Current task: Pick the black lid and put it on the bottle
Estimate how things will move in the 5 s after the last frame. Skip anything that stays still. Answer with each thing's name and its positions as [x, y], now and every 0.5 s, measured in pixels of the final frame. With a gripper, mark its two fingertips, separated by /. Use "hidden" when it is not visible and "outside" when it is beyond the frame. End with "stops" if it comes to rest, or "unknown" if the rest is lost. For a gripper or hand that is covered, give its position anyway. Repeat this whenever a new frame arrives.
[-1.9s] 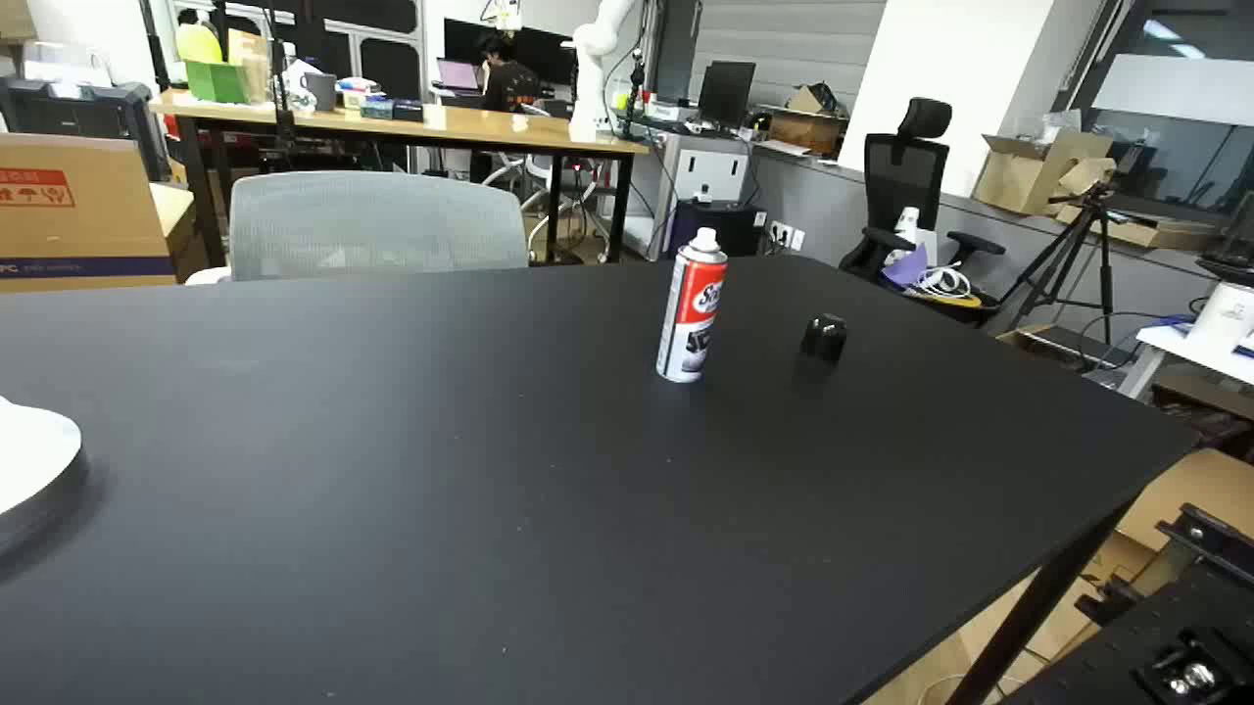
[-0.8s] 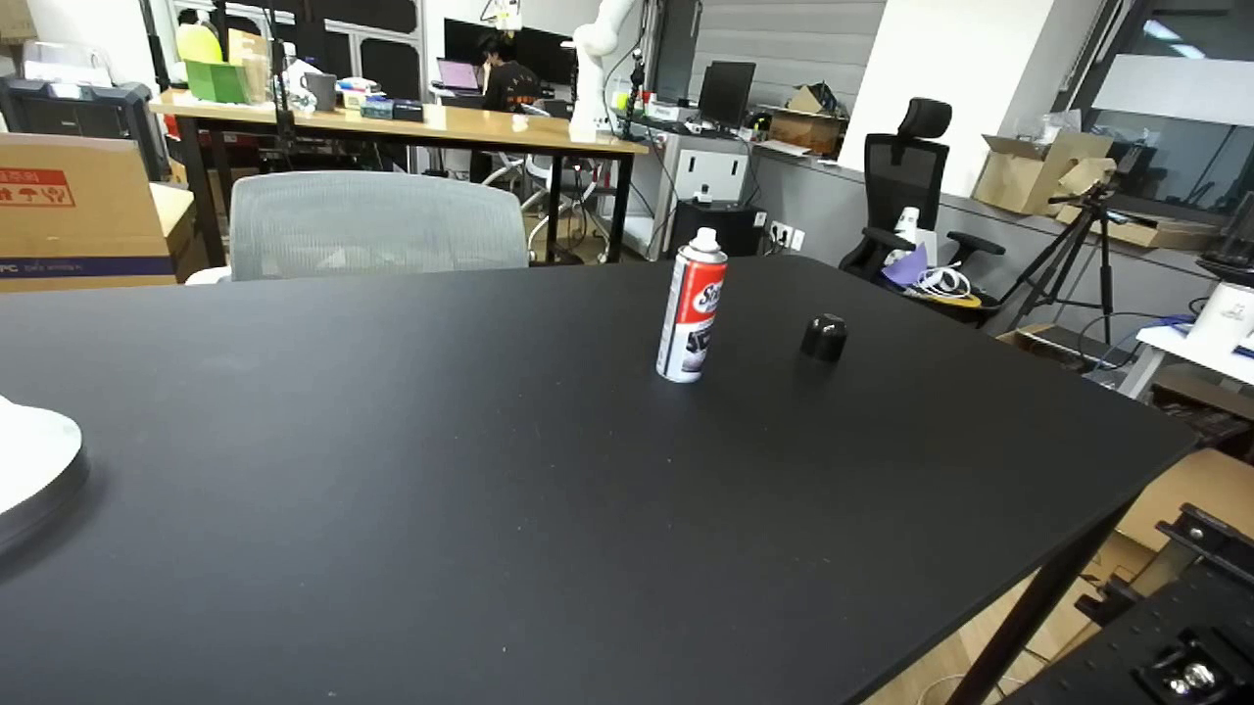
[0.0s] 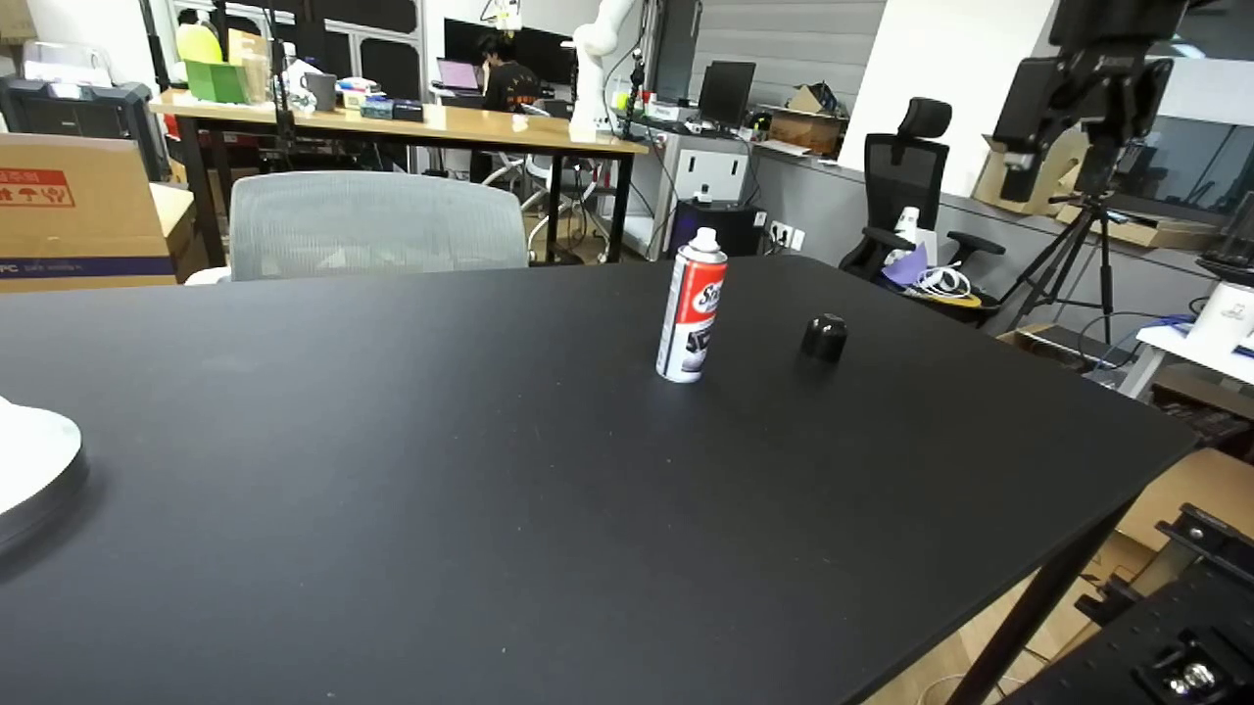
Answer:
black lid: [823, 339] [823, 339] [823, 339] [823, 339] [823, 339] [823, 339] [823, 339] [827, 339] [820, 274] [780, 216] [712, 202]
gripper: [1087, 188]/[1020, 197] [1026, 220]/[957, 233] [1007, 255]/[939, 256] [981, 295]/[916, 294] [936, 306]/[877, 308] [894, 315]/[838, 318] [868, 323]/[816, 326] [850, 329]/[819, 331] [846, 273]/[815, 274] [810, 203]/[777, 201] [729, 197]/[697, 196]

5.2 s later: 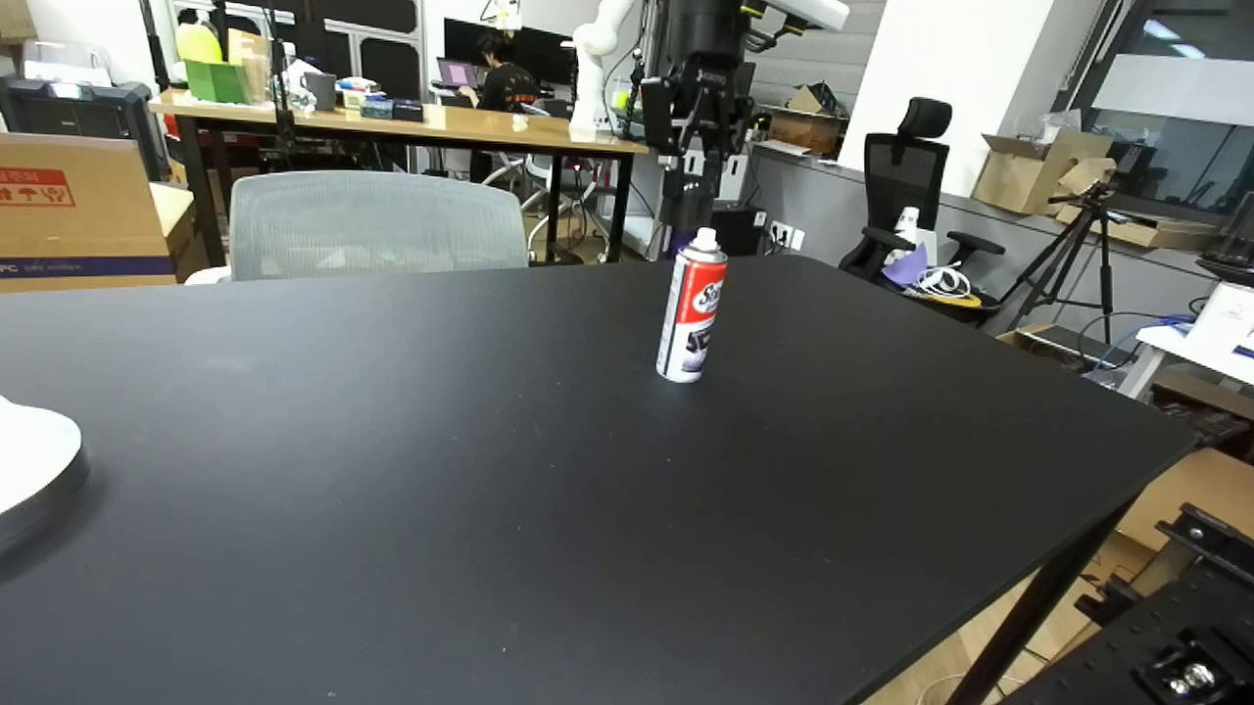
black lid: [684, 204] [697, 206] [713, 200] [726, 183] [720, 195] [710, 223] stops
gripper: [707, 197]/[675, 197] [701, 197]/[669, 197] [737, 187]/[707, 191] [745, 169]/[715, 172] [741, 188]/[710, 190] [731, 214]/[701, 219] stops

